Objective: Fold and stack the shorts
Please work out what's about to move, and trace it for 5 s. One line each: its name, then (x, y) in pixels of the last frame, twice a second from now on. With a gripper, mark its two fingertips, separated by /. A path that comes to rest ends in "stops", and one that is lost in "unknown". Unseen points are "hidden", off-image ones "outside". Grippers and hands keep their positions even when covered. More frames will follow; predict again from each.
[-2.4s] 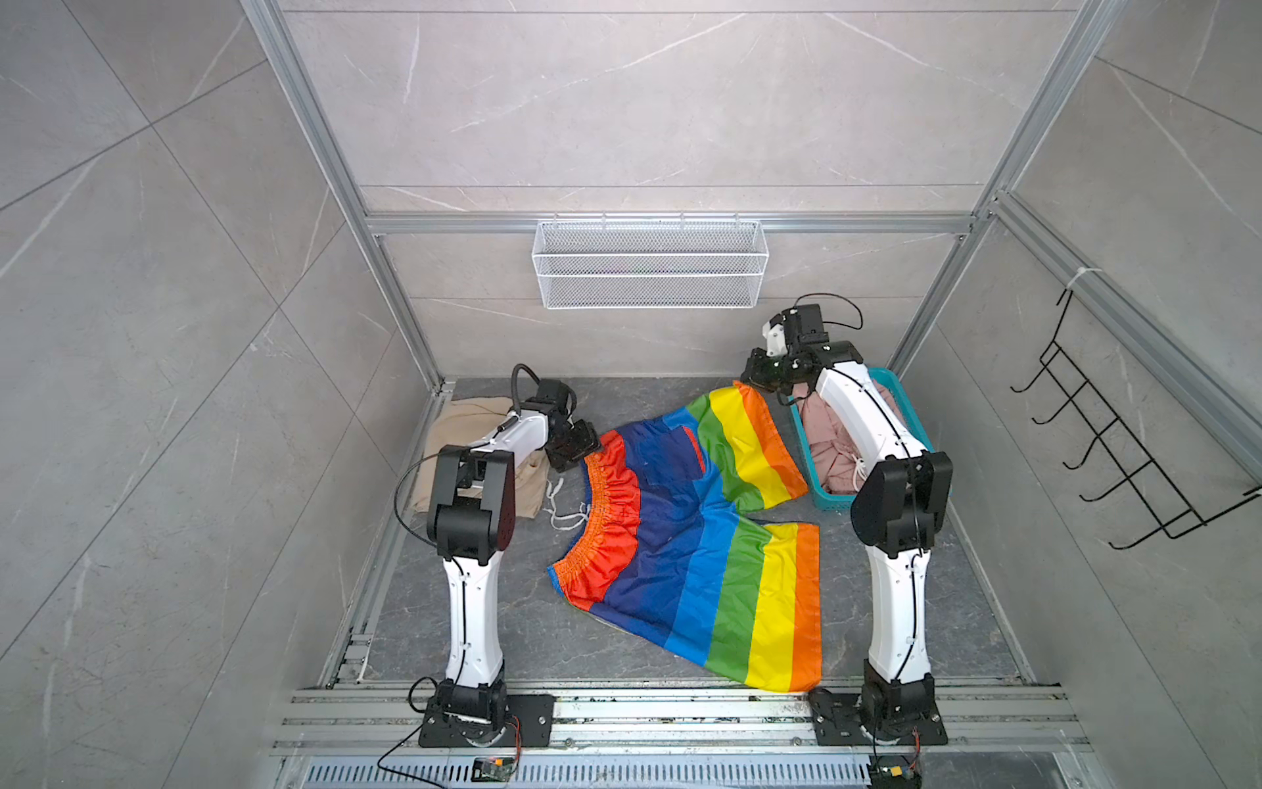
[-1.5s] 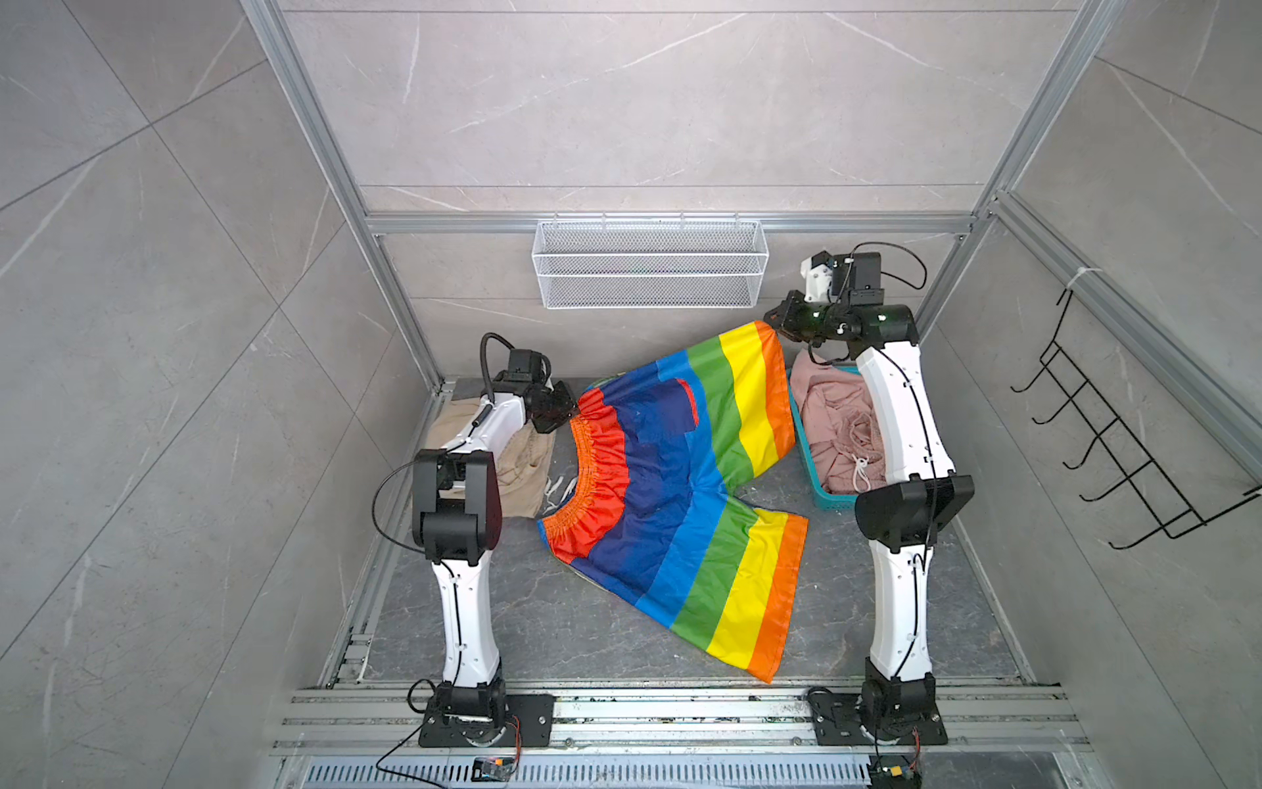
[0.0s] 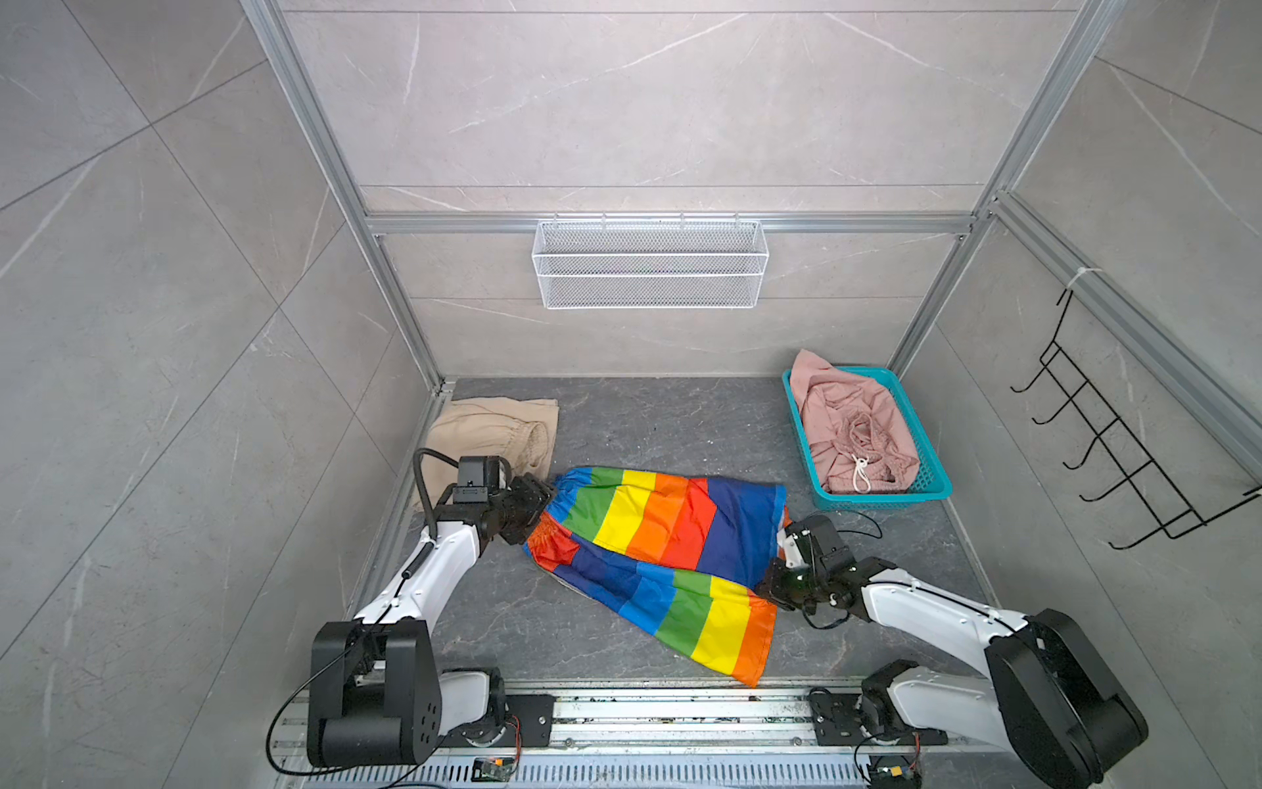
rainbow striped shorts: (672, 558) (669, 551) (666, 543) (667, 529) (672, 517) (672, 533) (668, 533) (670, 534) (672, 535) (677, 532) (692, 529)
robot's left gripper: (539, 518)/(556, 491) (558, 488)/(559, 487) (549, 528)/(550, 527) (577, 520)/(577, 519) (557, 518)/(557, 517) (551, 542)/(556, 536) (522, 513)/(551, 486) (555, 542)/(585, 507) (550, 546)/(582, 512) (549, 530)/(586, 504) (578, 559)/(619, 536)
robot's right gripper: (755, 591)/(757, 592) (756, 536)/(758, 536) (763, 601)/(764, 602) (776, 538)/(778, 539) (769, 571)/(771, 572) (761, 588)/(783, 596) (737, 549)/(776, 566) (715, 587)/(755, 603) (721, 579)/(766, 591) (708, 568)/(753, 577) (738, 550)/(782, 561)

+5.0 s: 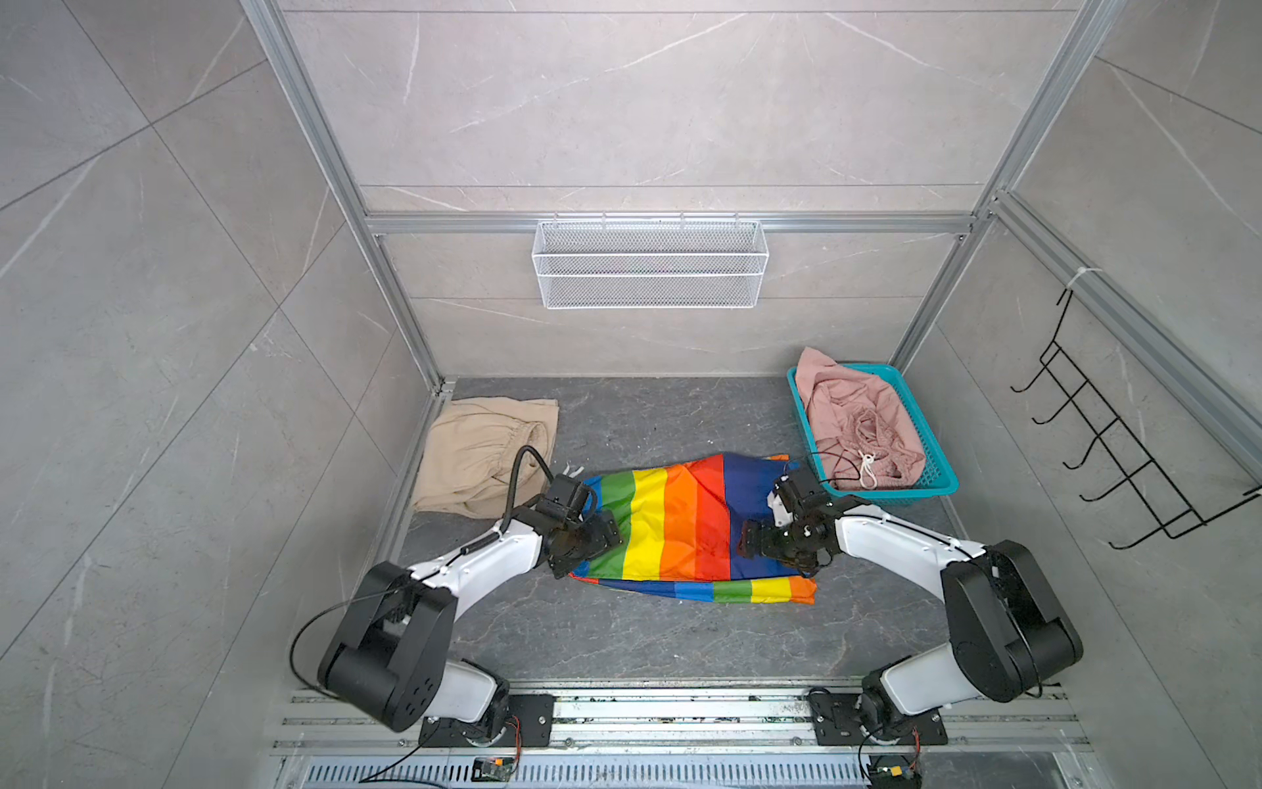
rainbow striped shorts: (692, 529) (688, 529) (688, 528) (685, 527) (669, 526) (643, 521) (647, 528) (645, 525) (641, 521) (638, 519) (629, 522)
robot's left gripper: (578, 559)/(619, 536) (539, 537)/(581, 520) (550, 541)/(584, 529) (574, 528)/(576, 527) (550, 511)/(552, 511) (537, 484)/(540, 484) (536, 495)/(539, 495) (536, 495)/(540, 495) (533, 494)/(536, 494) (532, 501)/(535, 501) (520, 498)/(523, 497)
robot's right gripper: (738, 550)/(782, 561) (731, 560)/(777, 564) (728, 565)/(774, 569) (726, 563)/(771, 568) (720, 554)/(766, 558) (652, 492)/(690, 509) (591, 459)/(624, 480) (591, 447)/(627, 465) (597, 546)/(637, 561) (584, 572)/(624, 584) (623, 534)/(665, 546)

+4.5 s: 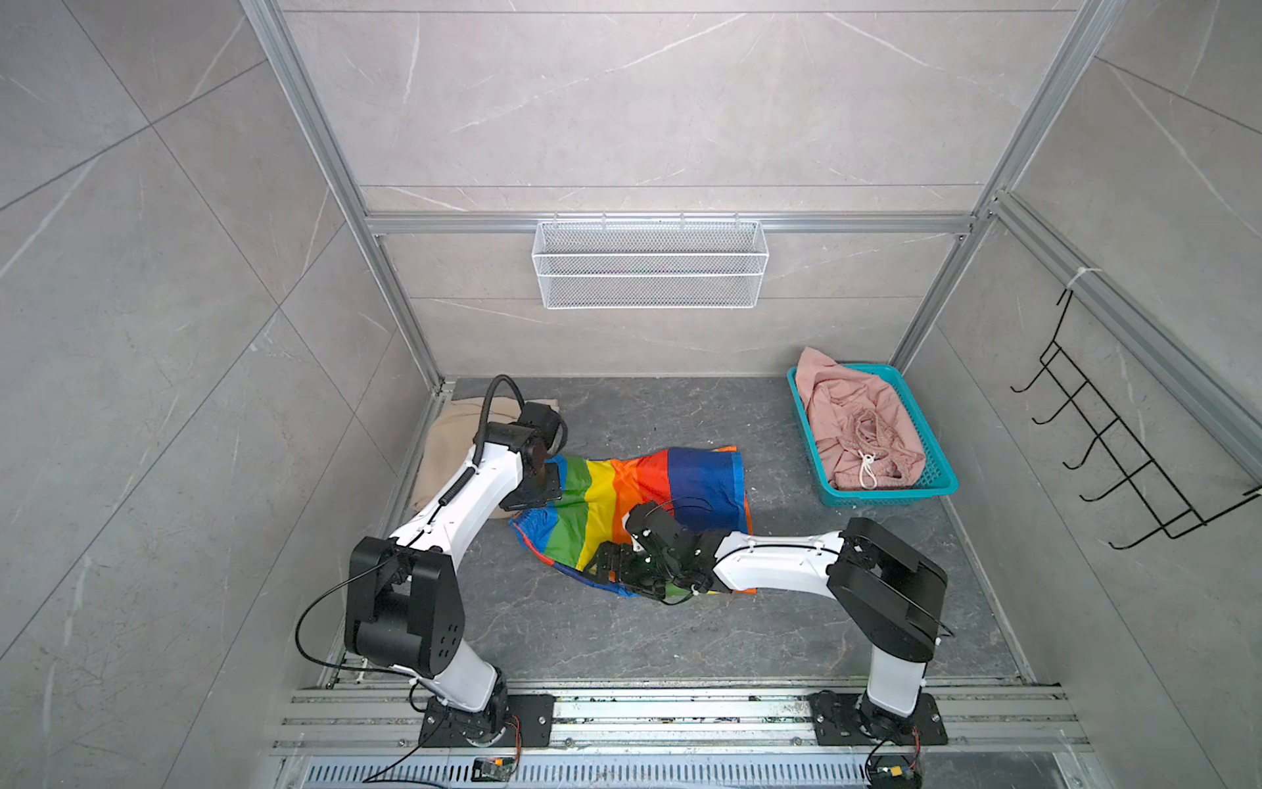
rainbow striped shorts: (639, 519) (631, 523) (614, 520) (637, 525) (647, 529) (660, 527) (674, 521) (674, 521) (674, 521) (657, 514) (638, 506)
robot's left gripper: (532, 501)/(535, 501) (522, 500)/(525, 499) (519, 470)/(522, 470) (605, 489)/(608, 490) (665, 502)/(668, 502) (672, 486)/(685, 485) (656, 474)/(698, 461) (623, 543)/(654, 515) (619, 500)/(658, 481) (602, 520)/(640, 509) (625, 513)/(625, 513)
robot's right gripper: (584, 573)/(625, 585) (619, 538)/(660, 549) (666, 537)/(712, 542) (660, 542)/(703, 551) (652, 534)/(689, 548) (695, 535)/(733, 552) (693, 491)/(734, 505) (673, 523)/(713, 537) (688, 526)/(729, 538) (711, 515)/(752, 527) (719, 520)/(759, 533)

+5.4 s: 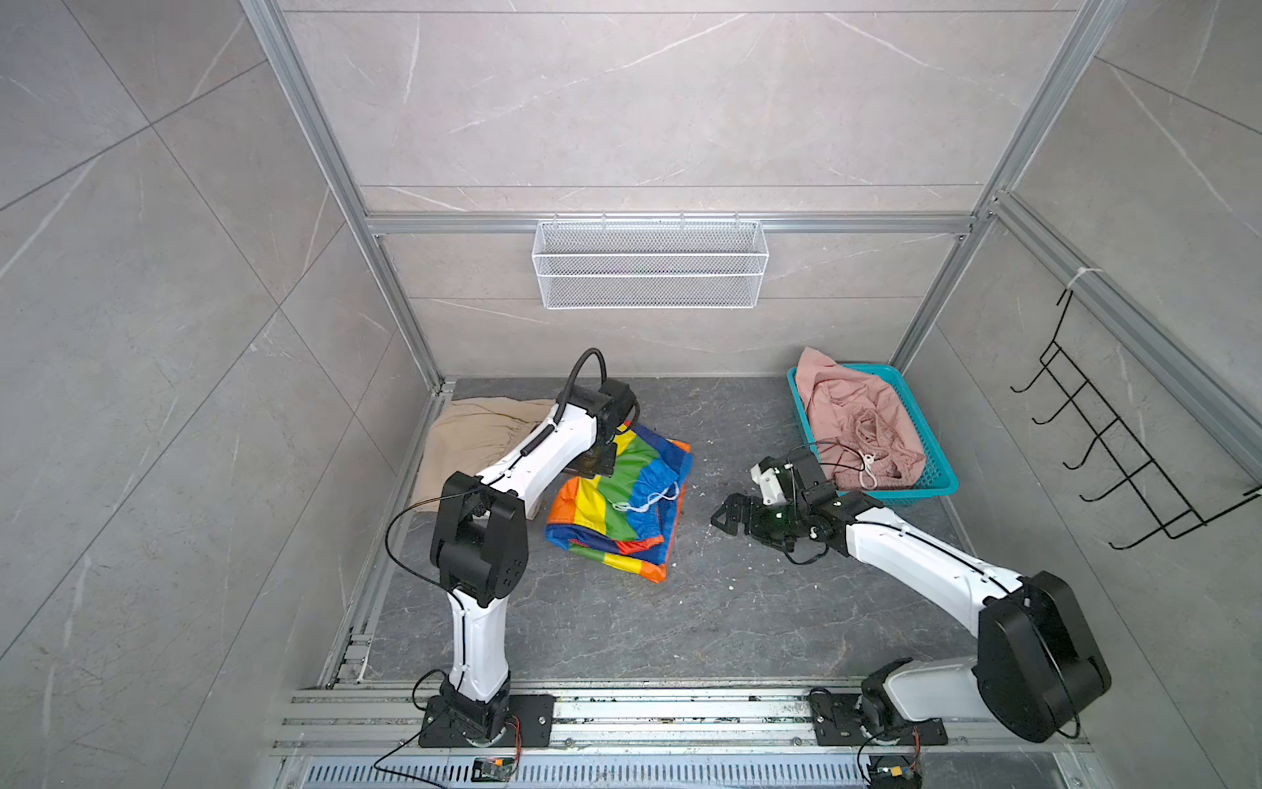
rainbow striped shorts: (621, 499) (563, 474) (530, 453) (513, 439) (494, 445) (487, 453) stops
pink drawstring shorts: (860, 424) (860, 424) (860, 424) (860, 424) (860, 424) (860, 424) (860, 424) (860, 424) (860, 423) (851, 406) (799, 420)
robot's left gripper: (578, 471)/(579, 471) (532, 424)/(533, 424) (500, 409)/(501, 410) (478, 399)/(479, 399) (444, 426)/(445, 426) (431, 439)/(472, 426) (546, 380)/(597, 382) (684, 391)/(721, 422) (707, 407)/(742, 437) (685, 426)/(732, 446) (563, 437)/(613, 424)
robot's right gripper: (712, 521)/(752, 534) (693, 514)/(730, 527) (688, 513)/(724, 526) (686, 514)/(722, 527) (677, 519)/(714, 532) (677, 508)/(716, 519) (822, 407)/(859, 438) (844, 410)/(878, 442) (848, 436)/(858, 444) (889, 345)/(891, 346) (715, 372)/(718, 373)

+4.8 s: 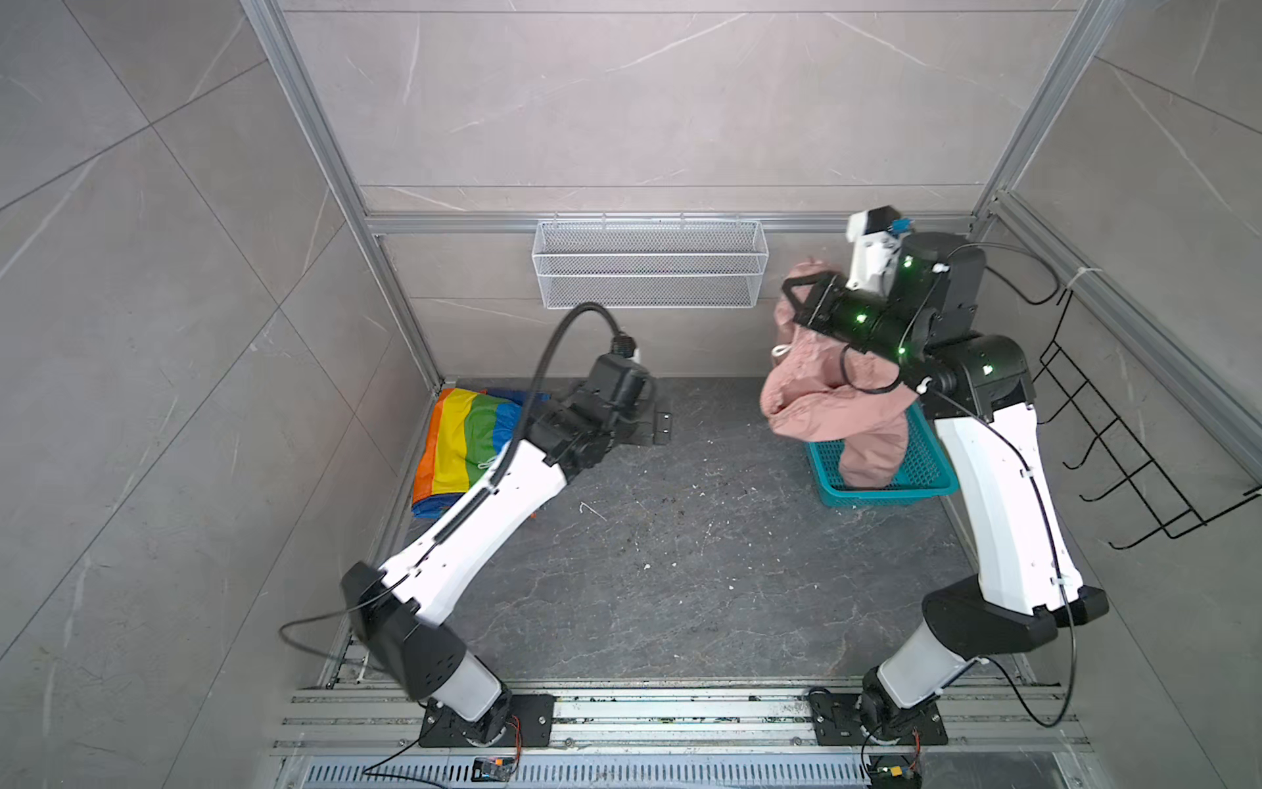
pink drawstring shorts: (838, 381) (741, 479) (741, 479) (746, 477) (748, 441) (735, 418) (707, 485) (691, 499) (688, 501) (682, 487) (675, 468)
robot's left gripper: (608, 409)/(664, 413) (579, 477)/(625, 461) (613, 511)/(652, 490) (659, 494)/(680, 485) (668, 442)/(669, 442) (601, 420)/(602, 419) (590, 475)/(591, 474) (568, 482)/(568, 481) (572, 489)/(576, 481) (606, 470)/(607, 469) (573, 464)/(573, 454)
robot's right gripper: (785, 287)/(787, 288) (686, 473)/(722, 485) (719, 523)/(766, 530) (726, 555)/(748, 558) (743, 435)/(745, 435) (708, 325)/(710, 325) (695, 423)/(743, 422) (740, 562)/(789, 556) (745, 557)/(757, 557) (738, 384)/(740, 384) (735, 404)/(764, 414)

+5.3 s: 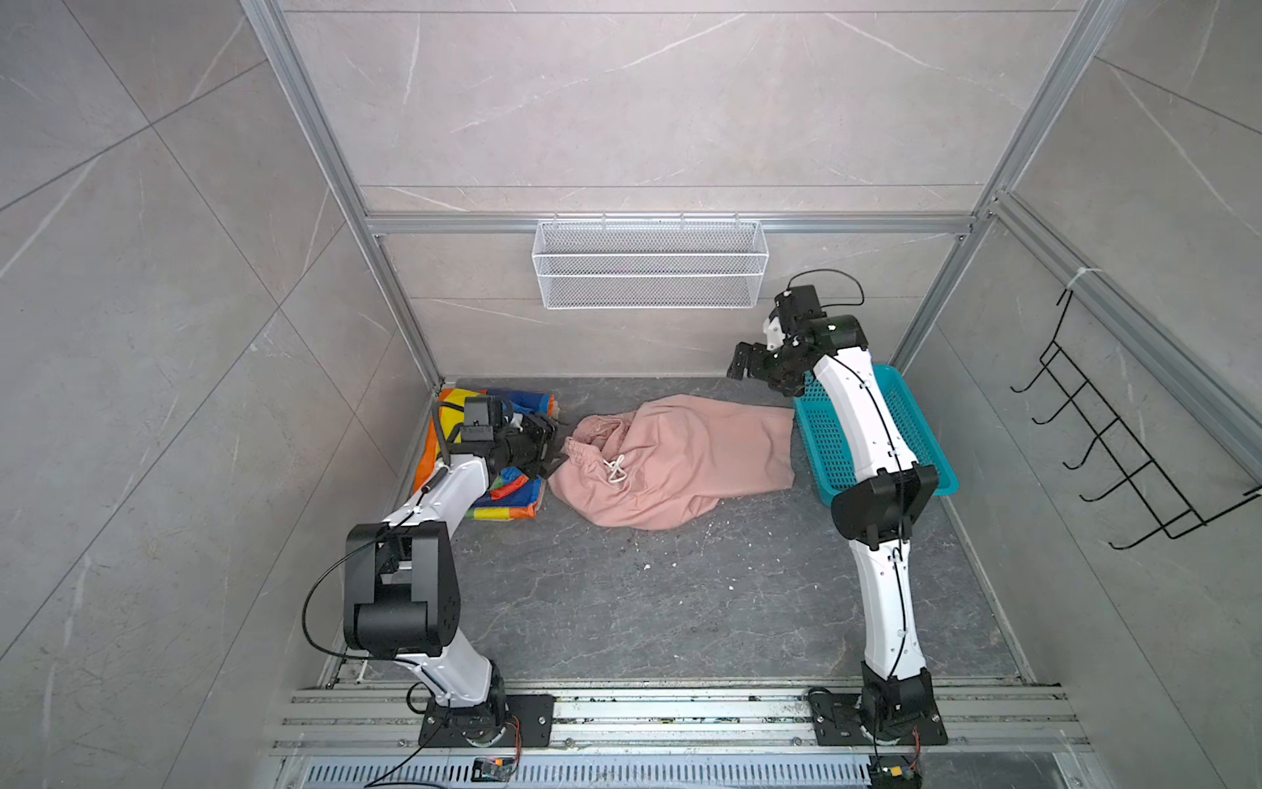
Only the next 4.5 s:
pink drawstring shorts: (670, 458) (663, 462) (663, 462) (663, 462) (653, 443) (661, 451) (684, 486) stops
robot's left gripper: (567, 454)/(574, 427) (579, 436)/(600, 397) (594, 426)/(626, 403) (609, 436)/(628, 425) (625, 389)/(625, 389) (566, 390)/(566, 389) (561, 475)/(571, 456) (545, 487)/(561, 471) (556, 489)/(571, 474) (573, 491)/(573, 491)
robot's right gripper: (728, 375)/(771, 387) (682, 504)/(727, 504) (672, 537)/(714, 542) (666, 530)/(708, 536) (683, 518)/(686, 519) (756, 499)/(758, 499) (766, 556)/(775, 558) (754, 540)/(783, 544) (744, 540)/(788, 546) (742, 541)/(786, 547)

